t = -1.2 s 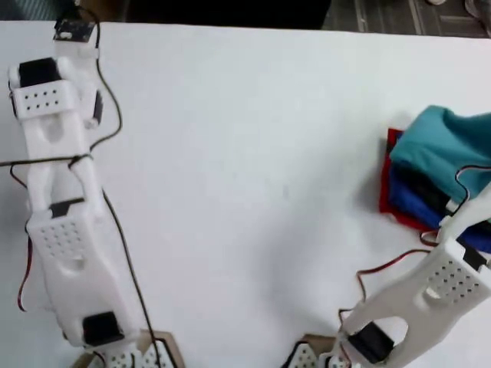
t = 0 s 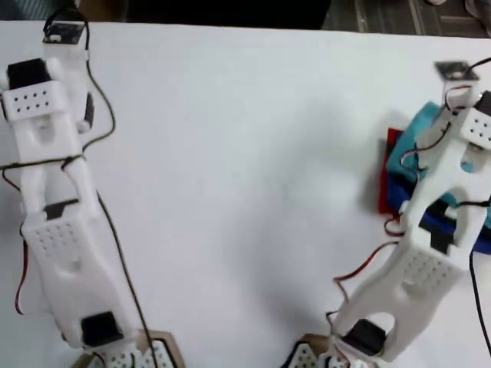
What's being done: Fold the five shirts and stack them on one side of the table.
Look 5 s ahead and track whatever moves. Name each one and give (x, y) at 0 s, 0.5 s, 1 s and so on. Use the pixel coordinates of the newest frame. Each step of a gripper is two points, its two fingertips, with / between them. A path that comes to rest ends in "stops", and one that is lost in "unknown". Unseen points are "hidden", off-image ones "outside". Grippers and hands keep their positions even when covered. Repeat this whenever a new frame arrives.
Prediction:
left gripper: (81, 127)/(74, 127) (66, 139)/(58, 138) (91, 216)/(84, 214) (122, 270)/(114, 269) (138, 272)/(131, 270) stops
right gripper: (449, 149)/(426, 153) (384, 163)/(364, 169) (345, 219)/(330, 224) (324, 259)/(314, 262) (316, 263)/(308, 265) stops

